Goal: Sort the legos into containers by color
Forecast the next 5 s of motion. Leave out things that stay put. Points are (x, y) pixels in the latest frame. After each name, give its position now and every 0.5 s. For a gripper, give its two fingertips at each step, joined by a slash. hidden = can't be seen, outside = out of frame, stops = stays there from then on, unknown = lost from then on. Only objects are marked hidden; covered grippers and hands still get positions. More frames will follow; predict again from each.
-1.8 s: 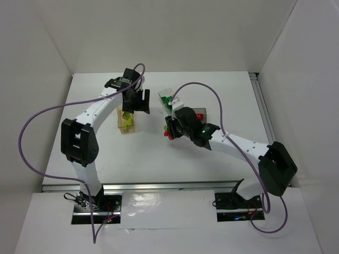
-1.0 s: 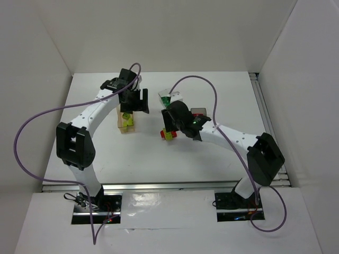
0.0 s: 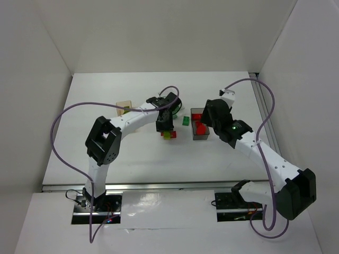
lime green lego brick: (167, 134) (164, 127) (164, 129) (163, 129) (157, 126) (151, 122) (136, 119) (126, 117) (123, 117) stops
red lego brick: (168, 134) (172, 127) hidden hidden hidden (176, 133) (176, 133) (176, 132) hidden (201, 129) (201, 129)
robot's left gripper: (163, 132)/(169, 132) (164, 124)/(164, 124) (168, 127)/(168, 127) (167, 128)/(167, 128) (165, 126)/(165, 126) (150, 119)/(151, 119) (127, 113)/(128, 113) (119, 113)/(135, 111) (138, 112)/(154, 111) (149, 122)/(164, 123) (141, 116)/(156, 115)
robot's right gripper: (204, 115)/(215, 118) (180, 129)/(191, 126) (172, 138)/(183, 131) (172, 136)/(181, 130) (174, 136)/(180, 133) (176, 136)/(182, 134) (177, 135)/(182, 133) (177, 135)/(183, 133) (189, 119)/(195, 119) (197, 119)/(209, 120) (180, 122)/(187, 121)

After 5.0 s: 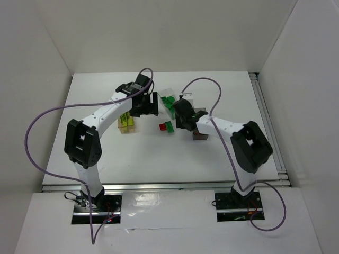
long green lego brick: (169, 127) (169, 127) (169, 127) (169, 127) (169, 127) (169, 127) hidden hidden (177, 129) (174, 128) (174, 125)
robot's left gripper: (140, 116)/(155, 115) (134, 116)/(150, 114) (134, 116)/(150, 114) (133, 116)/(148, 113) (131, 114)/(147, 112) (129, 114)/(144, 111) (128, 114)/(144, 112) (131, 112)/(147, 112) (150, 113)/(163, 122) (160, 121)/(169, 131) (163, 123)/(167, 127)
robot's right gripper: (180, 123)/(187, 123) (179, 119)/(189, 119) (183, 121)/(188, 122) (181, 106)/(187, 106) (168, 101)/(180, 101) (166, 124)/(179, 120) (165, 130)/(175, 127) (170, 125)/(176, 123) (174, 130)/(178, 130) (171, 128)/(174, 129) (171, 127)/(173, 127)

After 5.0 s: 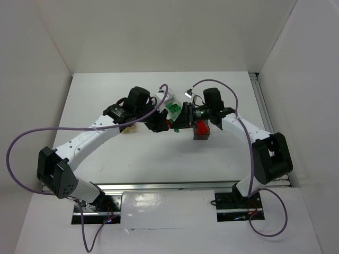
long green lego brick: (174, 125) (173, 113) (172, 101) (173, 105) hidden hidden hidden hidden (179, 101) stops
red lego brick: (167, 124) (165, 122) (162, 120) (155, 110) (155, 109) (155, 109) (155, 109) (155, 109) hidden hidden hidden
robot's left gripper: (163, 123)/(167, 127) (163, 125)/(166, 128) (156, 125)/(156, 125) (139, 113)/(141, 114) (122, 106)/(128, 106) (115, 104)/(120, 103) (117, 105)/(122, 104) (117, 106)/(122, 105) (119, 106)/(123, 106) (121, 107)/(125, 106) (122, 107)/(126, 107)
robot's right gripper: (171, 127)/(173, 127) (174, 125)/(177, 126) (173, 103)/(177, 104) (164, 103)/(175, 104) (154, 109)/(160, 107) (149, 116)/(163, 112) (152, 113)/(166, 110) (149, 112)/(159, 109) (150, 118)/(155, 115) (193, 110)/(199, 111) (194, 115)/(210, 116)

